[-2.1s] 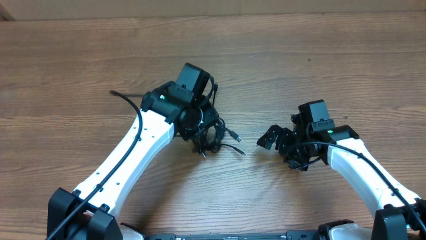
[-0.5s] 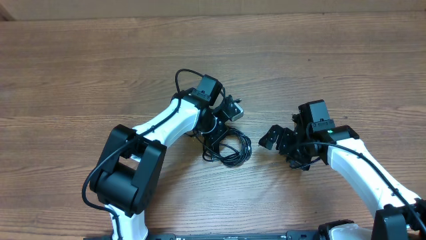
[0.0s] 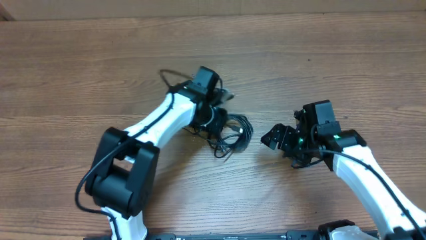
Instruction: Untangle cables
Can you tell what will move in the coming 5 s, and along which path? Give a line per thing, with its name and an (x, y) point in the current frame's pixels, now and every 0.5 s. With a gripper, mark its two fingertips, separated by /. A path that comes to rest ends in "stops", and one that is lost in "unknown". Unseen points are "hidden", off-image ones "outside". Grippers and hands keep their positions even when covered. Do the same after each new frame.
tangled black cable bundle: (229, 134) (226, 138) (226, 138) (226, 137) (223, 136) (217, 136) (211, 136) (220, 144) (219, 147) (219, 150) (218, 152)
robot's left gripper: (218, 127)/(219, 127) (201, 132)/(219, 123) (206, 128)/(229, 129) (213, 130)/(219, 131) (207, 127)/(208, 127) (190, 112)/(191, 112) (182, 127)/(183, 127) (201, 132)/(202, 132) (201, 132)/(202, 132) (203, 133)/(204, 134) (205, 135)/(206, 135)
robot's right gripper: (264, 140)/(285, 151) (264, 137)/(286, 149) (263, 137)/(286, 149) (263, 138)/(286, 149) (261, 143)/(283, 152) (260, 148)/(277, 150) (243, 177)/(260, 164) (236, 132)/(261, 124) (225, 123)/(236, 118) (226, 122)/(236, 117) (224, 133)/(236, 124)

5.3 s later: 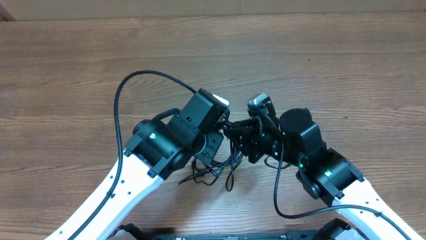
tangled black cable bundle: (218, 153) (218, 150) (220, 148) (222, 147) (221, 151) (211, 141) (206, 126) (207, 125) (203, 125) (206, 125) (220, 125)
robot's left gripper: (206, 135)/(207, 136) (205, 136)/(206, 137) (216, 125)/(217, 125) (217, 127)/(218, 128) (214, 138)/(214, 138) (192, 124)/(192, 124) (183, 118)/(184, 118) (185, 117)/(185, 117) (184, 116)/(184, 116) (173, 111)/(173, 111) (200, 109)/(200, 109)
robot's right gripper: (227, 129)/(233, 124) (226, 128)/(226, 128) (217, 146)/(218, 146) (224, 150)/(226, 149) (222, 134)/(237, 127) (234, 126)/(261, 121) (223, 136)/(248, 134) (201, 156)/(219, 144) (208, 151)/(208, 151) (216, 158)/(216, 158) (223, 147)/(223, 147)

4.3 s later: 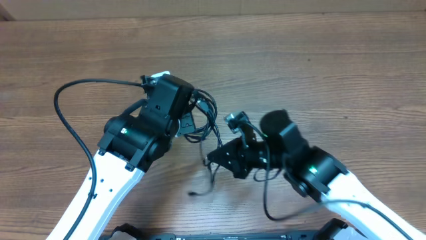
tangled black cable bundle: (201, 125) (216, 125) (228, 129) (237, 134) (241, 129) (238, 123) (225, 124) (212, 125) (201, 127) (197, 134) (195, 138)
robot's left gripper: (175, 113)/(175, 113) (187, 107)/(187, 107) (217, 120)/(217, 120) (228, 126)/(228, 126) (244, 121)/(244, 122) (221, 106)/(221, 106) (184, 118)/(184, 118) (181, 122)/(181, 121) (177, 132)/(177, 131) (169, 141)/(169, 140) (167, 136)/(167, 136)
robot's right gripper: (210, 155)/(210, 155) (225, 151)/(225, 151) (224, 133)/(224, 133) (234, 125)/(234, 125) (232, 123)/(238, 123) (243, 131)/(271, 130) (241, 149)/(264, 146) (201, 162)/(224, 164) (197, 143)/(223, 152) (213, 129)/(228, 137) (210, 141)/(218, 144)

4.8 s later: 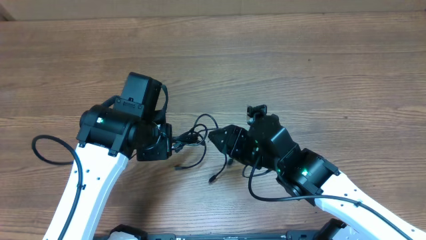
tangled black cable bundle: (195, 139) (196, 138) (196, 137) (199, 138) (208, 129) (190, 129) (202, 129) (212, 129) (209, 136) (206, 143) (204, 148)
robot's left gripper: (169, 139)/(169, 139) (167, 136)/(167, 136) (172, 134)/(172, 134) (177, 133)/(177, 132) (191, 122)/(191, 122) (174, 120)/(174, 120) (189, 121)/(189, 121) (201, 120)/(202, 120) (194, 119)/(194, 118) (149, 126)/(156, 115) (170, 149)/(193, 133)
robot's right gripper: (211, 136)/(221, 142) (207, 144)/(214, 146) (205, 146)/(212, 148) (203, 145)/(209, 147) (215, 156)/(219, 158) (208, 152)/(216, 155) (206, 144)/(215, 148) (219, 141)/(224, 145) (222, 152)/(222, 152) (225, 164)/(225, 164) (211, 139)/(211, 139)

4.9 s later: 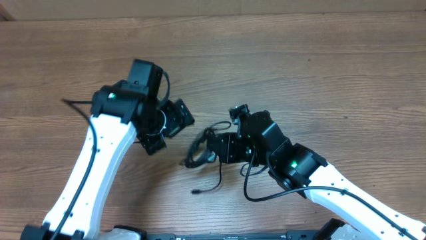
tangled black cable bundle: (203, 149) (210, 145) (216, 141) (221, 140) (225, 141) (225, 135) (228, 133) (232, 135) (235, 137) (215, 131) (195, 125)
robot's left gripper: (167, 145)/(192, 125) (178, 152)/(193, 141) (199, 150)/(202, 148) (190, 163)/(209, 149) (197, 173)/(218, 153) (193, 163)/(210, 137) (199, 163)/(217, 136) (212, 168)/(225, 141) (228, 147)/(228, 146) (181, 138)/(181, 137) (175, 113)/(175, 112)
robot's right gripper: (209, 142)/(209, 142) (227, 124)/(227, 124) (224, 126)/(224, 126) (223, 127)/(223, 127) (225, 125)/(225, 125) (230, 118)/(230, 118) (231, 113)/(231, 113) (231, 114)/(231, 114) (231, 116)/(232, 116) (246, 153)/(246, 153) (247, 155)/(250, 155)

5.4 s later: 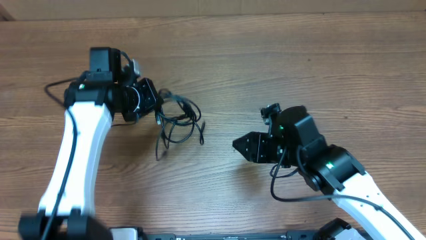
tangled black cable bundle: (178, 120) (203, 122) (207, 123) (200, 126) (192, 129) (175, 129) (189, 119) (210, 125) (210, 128) (195, 129) (217, 173)
robot's left gripper: (161, 100)/(162, 100) (193, 98)/(194, 98) (199, 102)/(199, 102) (214, 108)/(214, 108) (199, 107)/(199, 107) (152, 114)/(152, 114) (170, 95)/(171, 95) (205, 109)/(205, 110) (215, 114)/(215, 114) (178, 112)/(184, 109) (144, 112)/(150, 106)
robot's right gripper: (235, 143)/(245, 143) (218, 140)/(230, 140) (215, 126)/(219, 126) (213, 114)/(213, 114) (207, 143)/(207, 143) (210, 155)/(210, 155) (207, 153)/(219, 145) (213, 127)/(216, 128) (213, 122)/(213, 122) (212, 146)/(212, 146) (219, 154)/(225, 150)

